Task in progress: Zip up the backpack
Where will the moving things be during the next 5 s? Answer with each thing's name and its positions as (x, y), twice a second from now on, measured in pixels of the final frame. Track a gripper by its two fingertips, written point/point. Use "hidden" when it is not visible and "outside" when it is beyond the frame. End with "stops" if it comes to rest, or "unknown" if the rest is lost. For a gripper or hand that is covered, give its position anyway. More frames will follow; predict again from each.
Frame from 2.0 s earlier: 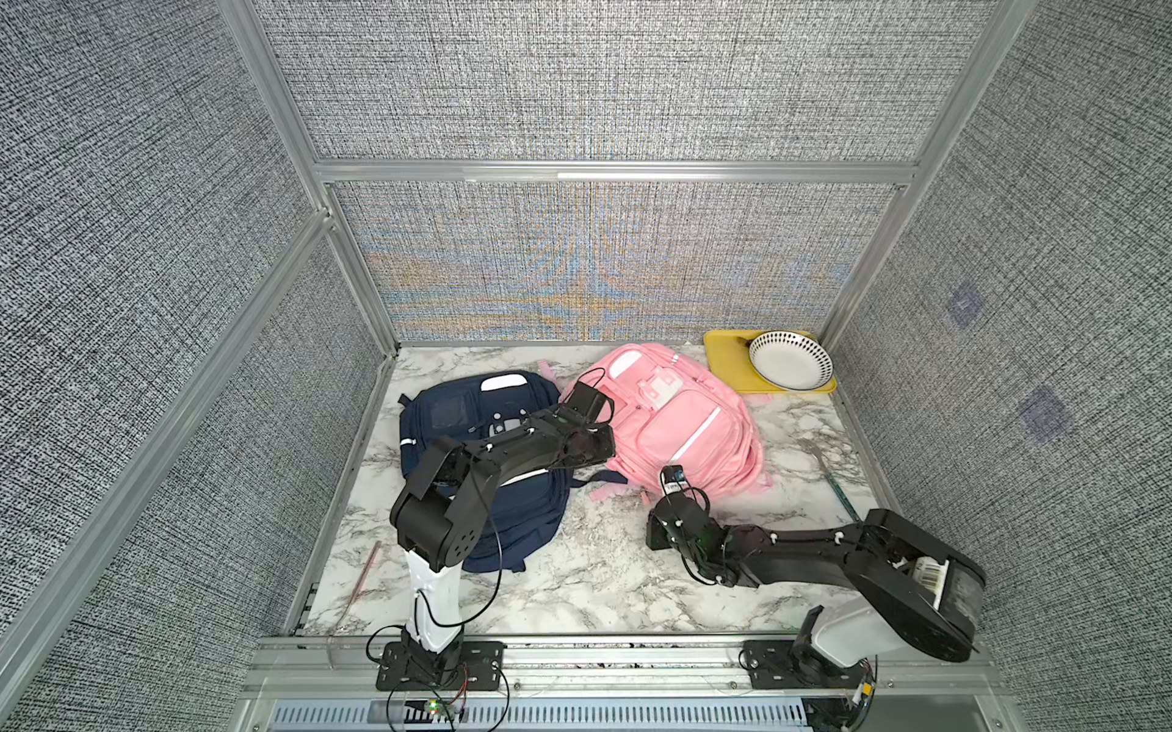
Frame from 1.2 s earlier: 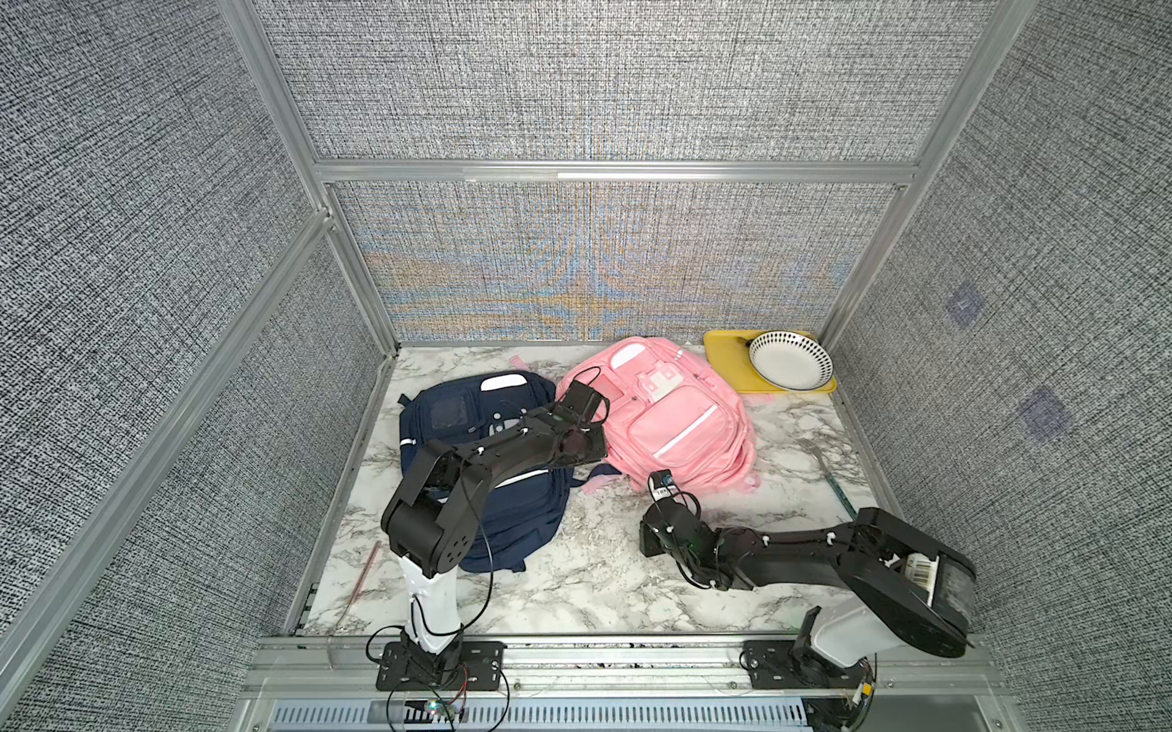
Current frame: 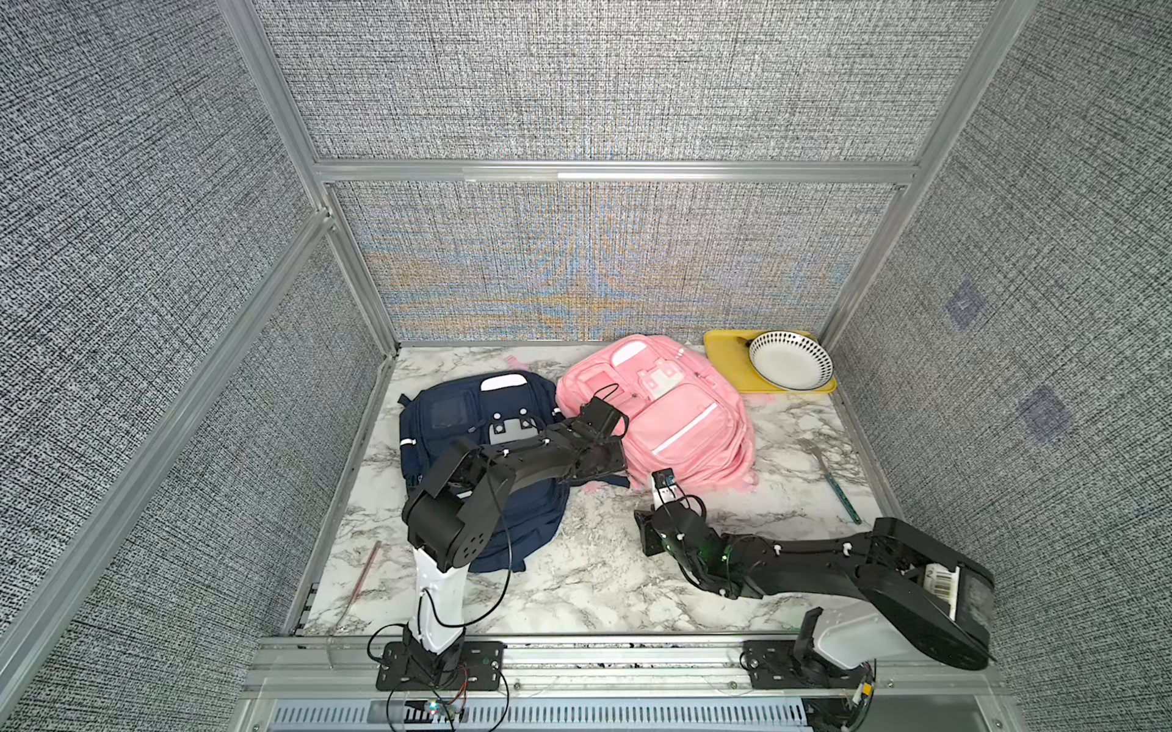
robot's left gripper: (604, 466)/(624, 459) (618, 453)/(618, 453) (629, 451)/(630, 451) (638, 453)/(639, 453) (639, 459)/(639, 459) (643, 460)/(644, 459) (646, 461)/(647, 461) (646, 460)/(647, 460) (640, 461)/(640, 461) (632, 465)/(632, 465) (624, 465)/(625, 464)
robot's right gripper: (634, 513)/(650, 509) (636, 512)/(652, 508) (632, 509)/(648, 504) (629, 505)/(648, 502) (626, 484)/(645, 483) (643, 473)/(644, 473) (656, 479)/(657, 479) (663, 482)/(664, 482) (673, 498)/(675, 498) (686, 514)/(688, 513) (681, 524)/(683, 523)

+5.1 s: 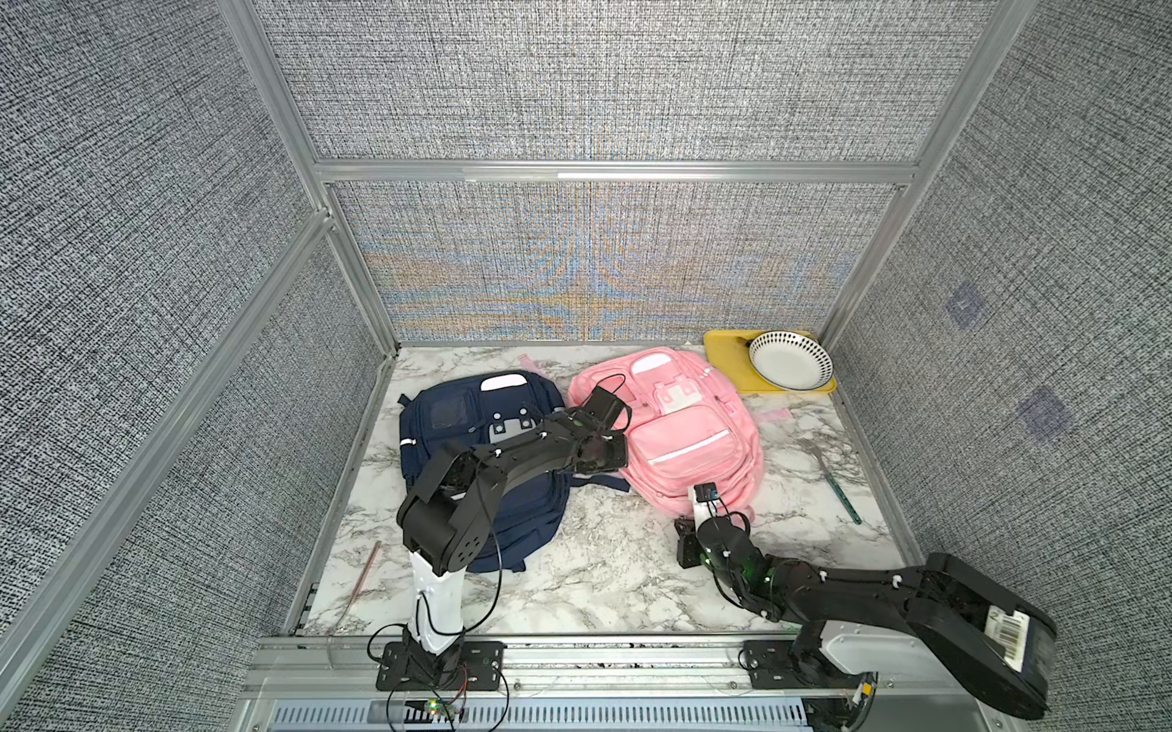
robot's left gripper: (618, 461)/(618, 461) (599, 454)/(604, 454) (587, 461)/(610, 458) (604, 494)/(631, 489) (618, 498)/(643, 491) (629, 490)/(631, 490) (610, 484)/(610, 484) (596, 474)/(597, 474) (589, 471)/(590, 471) (577, 477)/(598, 473) (606, 510)/(636, 507)
robot's right gripper: (676, 524)/(677, 523) (647, 521)/(649, 521) (649, 520)/(651, 519) (648, 519)/(650, 518) (646, 518)/(648, 517) (644, 521)/(647, 520) (646, 521)/(647, 520) (666, 516)/(668, 516) stops

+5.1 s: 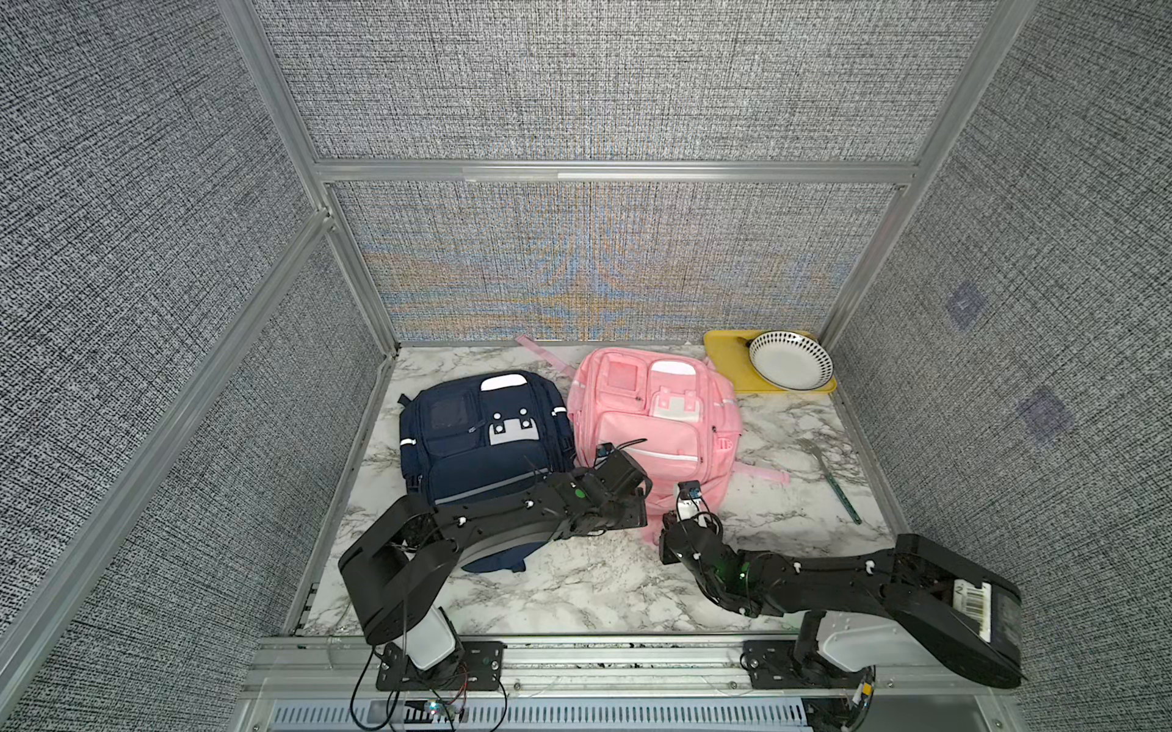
robot's left gripper: (614, 513)/(644, 509) (618, 511)/(649, 506) (612, 500)/(635, 496) (616, 501)/(616, 500) (606, 497)/(607, 497) (594, 488)/(595, 488) (583, 481)/(584, 480) (561, 484)/(578, 479) (593, 506)/(614, 502) (610, 510)/(632, 506) (614, 511)/(633, 507)

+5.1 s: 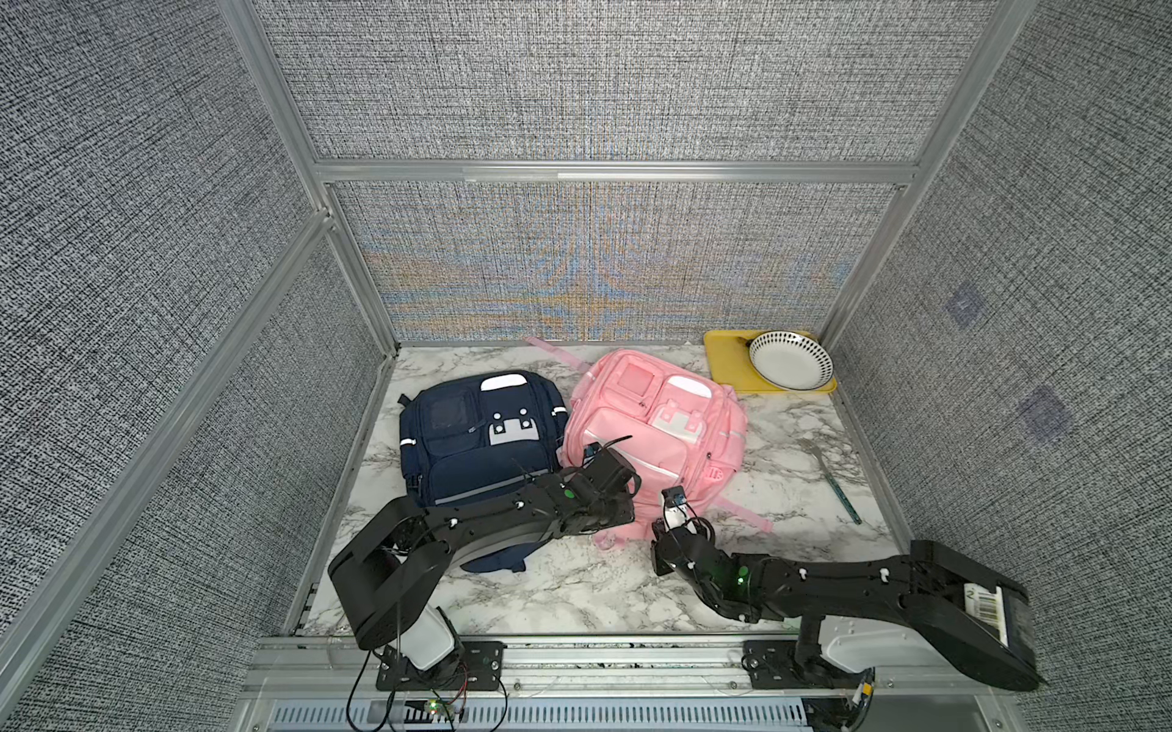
robot's left gripper: (616, 511)/(633, 507) (617, 503)/(618, 503) (610, 496)/(610, 496) (601, 491)/(601, 491) (597, 485)/(597, 484) (573, 479)/(574, 478) (572, 479)/(573, 479) (580, 482)/(581, 481) (579, 481)/(583, 480) (579, 482)/(583, 481) (575, 481)/(592, 476)
robot's right gripper: (653, 526)/(655, 525) (652, 527)/(654, 526) (651, 523)/(653, 522) (645, 521)/(647, 520) (647, 520)/(648, 519) (661, 531)/(662, 530) (659, 530)/(661, 529) (669, 527)/(671, 526) (666, 530)/(668, 530) stops

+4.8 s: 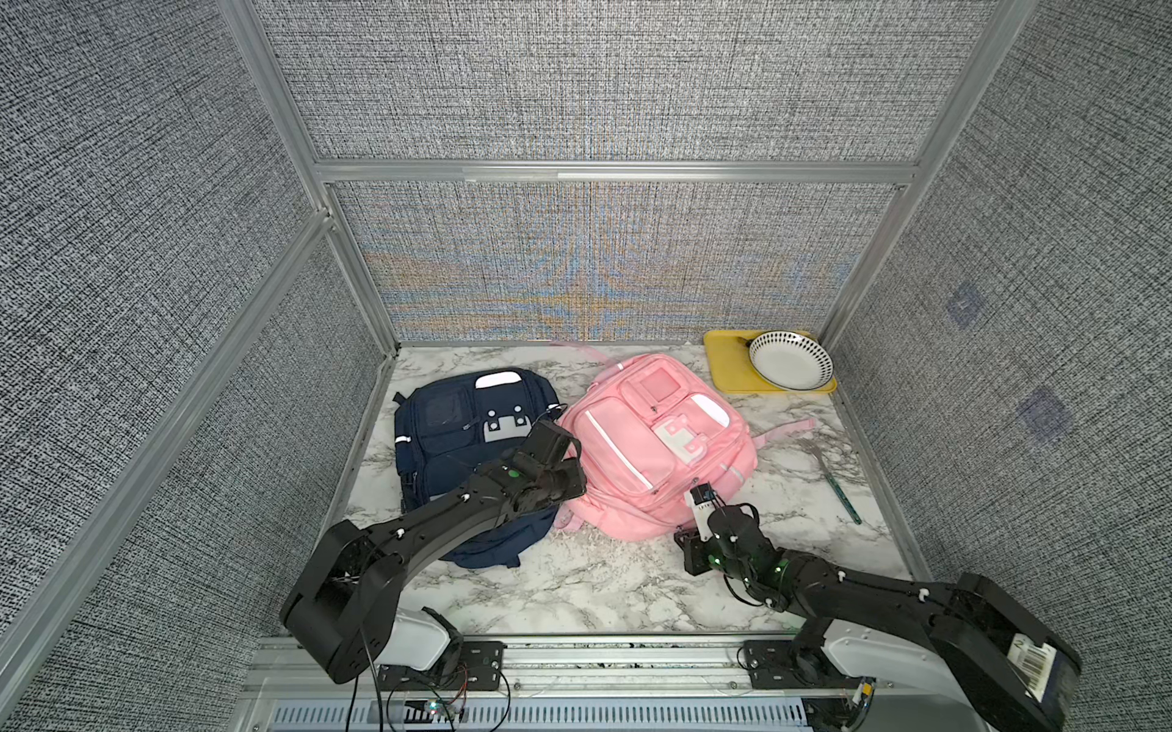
pink backpack: (652, 445) (652, 445) (652, 445) (652, 445) (648, 445) (642, 445) (634, 444) (611, 435) (590, 432) (604, 430) (630, 431)
robot's left gripper: (575, 483)/(586, 479) (592, 498)/(611, 493) (606, 506)/(628, 501) (611, 509)/(623, 506) (598, 501)/(599, 500) (583, 492)/(584, 492) (573, 491)/(574, 491) (568, 488)/(569, 488) (562, 482)/(563, 482) (597, 484)/(597, 483) (657, 501)/(657, 501)
robot's right gripper: (675, 537)/(677, 536) (671, 536)/(672, 535) (672, 537)/(674, 536) (666, 538)/(668, 537) (667, 536)/(669, 535) (667, 534)/(668, 533) (671, 526)/(673, 525) (668, 505)/(670, 504) (659, 490)/(661, 489) (677, 470)/(679, 469) (708, 440)/(710, 440)

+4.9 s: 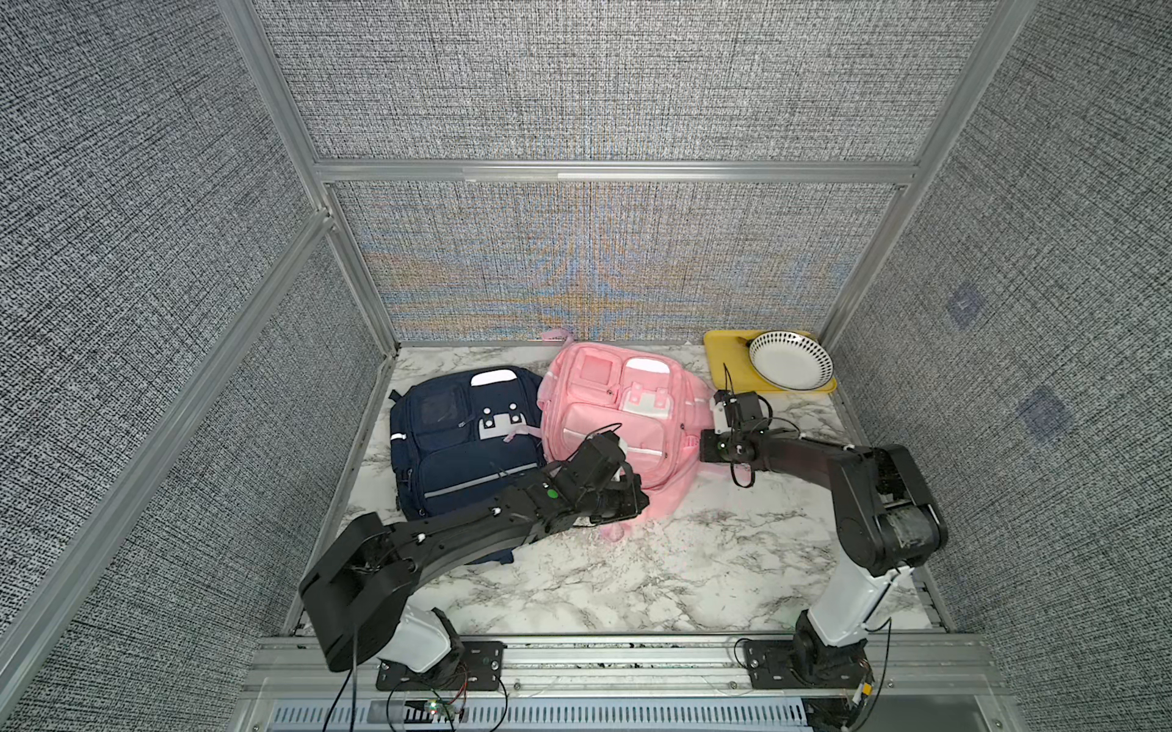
pink backpack: (624, 430) (654, 434) (654, 437) (654, 437) (668, 454) (680, 463) (689, 468) (694, 468) (699, 468) (704, 468) (718, 470)
navy backpack: (476, 461) (476, 461) (476, 461) (476, 461) (476, 461) (476, 461) (476, 461) (476, 461) (476, 461) (481, 460) (499, 455)
robot's left gripper: (648, 501)/(648, 501) (632, 476)/(632, 476) (560, 465)/(571, 462) (553, 455)/(565, 452) (521, 461)/(537, 456) (483, 455)/(508, 445) (413, 464)/(446, 441) (384, 480)/(415, 452) stops
robot's right gripper: (704, 445)/(706, 445) (738, 436)/(740, 436) (712, 435)/(729, 435) (660, 443)/(673, 443) (698, 462)/(710, 466) (714, 464)/(728, 469) (587, 439)/(609, 437) (543, 437)/(561, 436) (560, 446)/(580, 445) (546, 449)/(558, 449) (584, 437)/(584, 437)

